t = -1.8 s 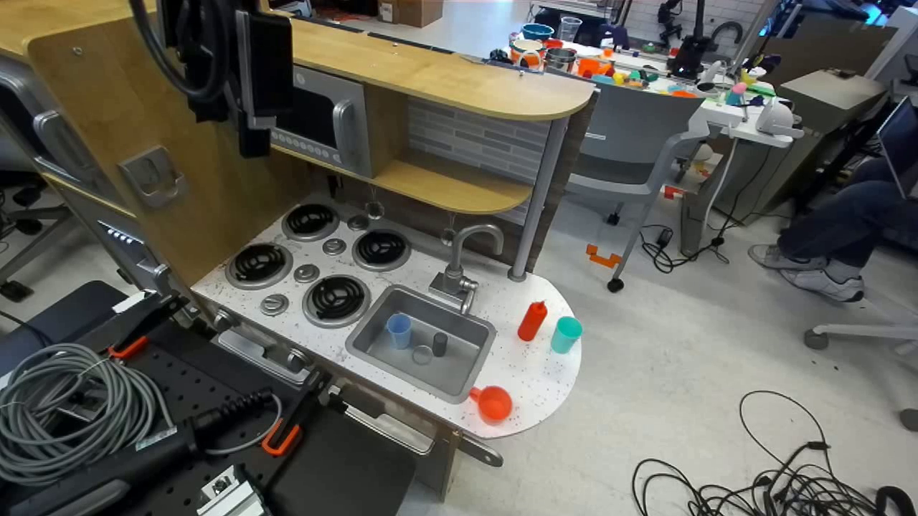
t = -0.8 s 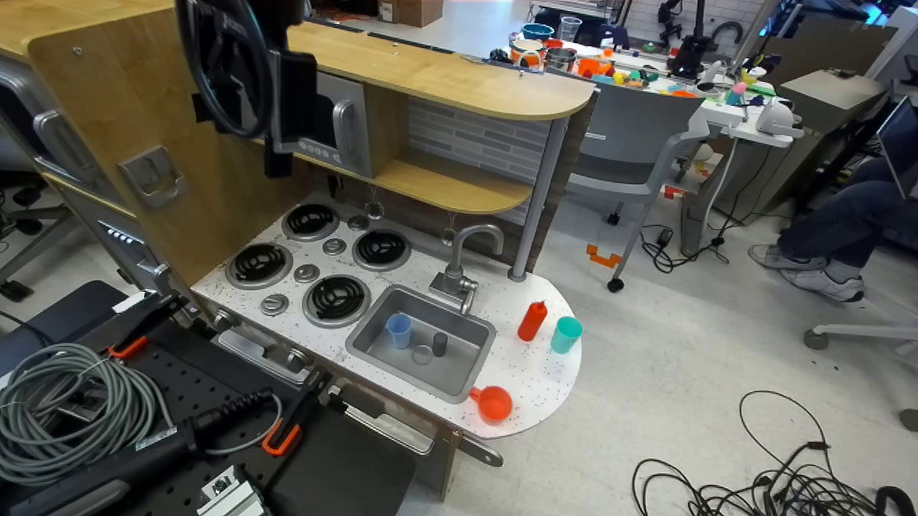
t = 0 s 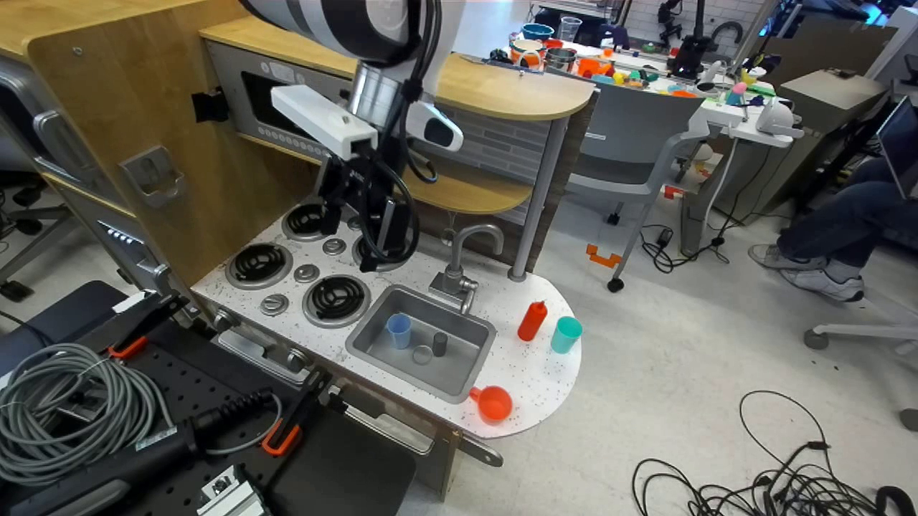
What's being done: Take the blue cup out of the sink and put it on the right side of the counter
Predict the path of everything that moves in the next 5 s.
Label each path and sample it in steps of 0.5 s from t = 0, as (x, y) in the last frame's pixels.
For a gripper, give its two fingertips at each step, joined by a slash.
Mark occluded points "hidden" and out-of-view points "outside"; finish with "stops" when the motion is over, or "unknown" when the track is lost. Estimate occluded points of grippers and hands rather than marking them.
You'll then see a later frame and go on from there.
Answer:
gripper: (368, 269)/(331, 235) (382, 302)/(348, 272) (429, 314)/(395, 288) (452, 327)/(423, 300) (445, 323)/(416, 298) (432, 340)/(396, 317) (432, 349)/(392, 330) (436, 342)/(396, 328) (441, 340)/(401, 330) stops

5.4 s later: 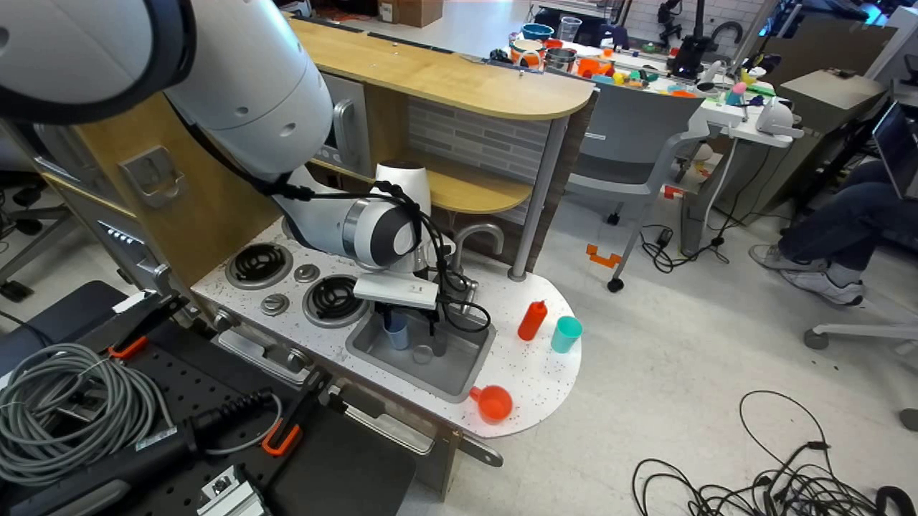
blue cup: (396, 331) (397, 329) (398, 326) (399, 323) (401, 316) (402, 310) (401, 299) hidden (407, 265) (436, 267) (485, 271)
gripper: (432, 331)/(392, 325) (418, 331)/(397, 328) (410, 326)/(409, 325) (411, 322)/(409, 321) (410, 310)/(409, 309) (409, 309)/(408, 308) (405, 309)/(404, 308) (389, 305)/(388, 304) (399, 279)/(398, 277) (441, 262)/(440, 261) (488, 274)/(487, 272)

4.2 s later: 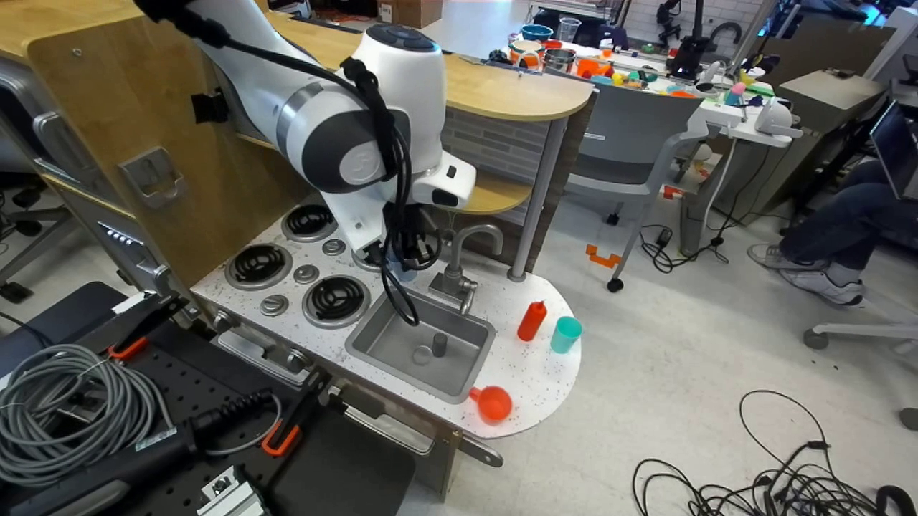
blue cup: (407, 265) (456, 269) (497, 268) (528, 275) (542, 295) (531, 307) (521, 320) (512, 331) (506, 340) stops
gripper: (408, 267)/(407, 266) (464, 266)/(464, 265) (494, 269)/(493, 267) (528, 277)/(528, 276) (534, 302)/(535, 301) (538, 317)/(539, 316) (520, 329)/(521, 328) (506, 344)/(507, 343) (502, 360)/(503, 359) (497, 347)/(501, 342) (495, 349)/(514, 324)

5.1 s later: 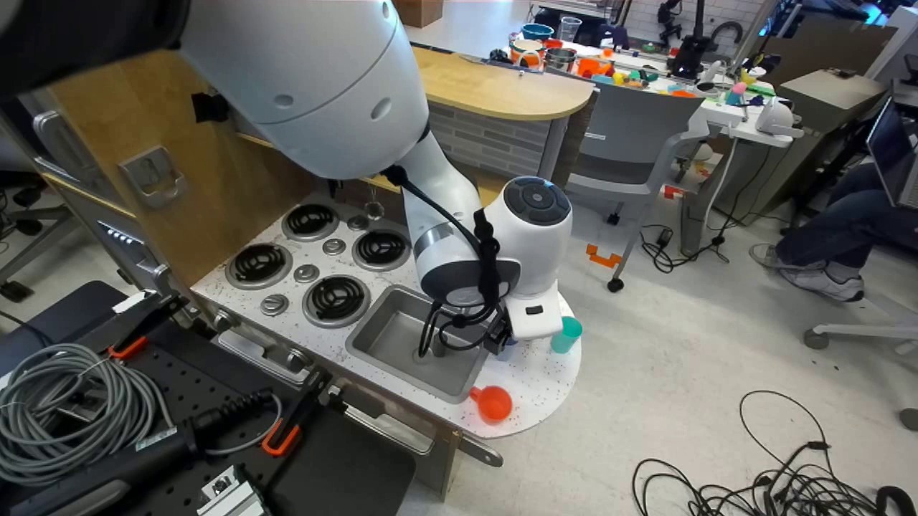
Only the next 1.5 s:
gripper: (499, 346)/(520, 315) (498, 314)/(517, 275) (467, 318)/(476, 275) (447, 330)/(440, 285)

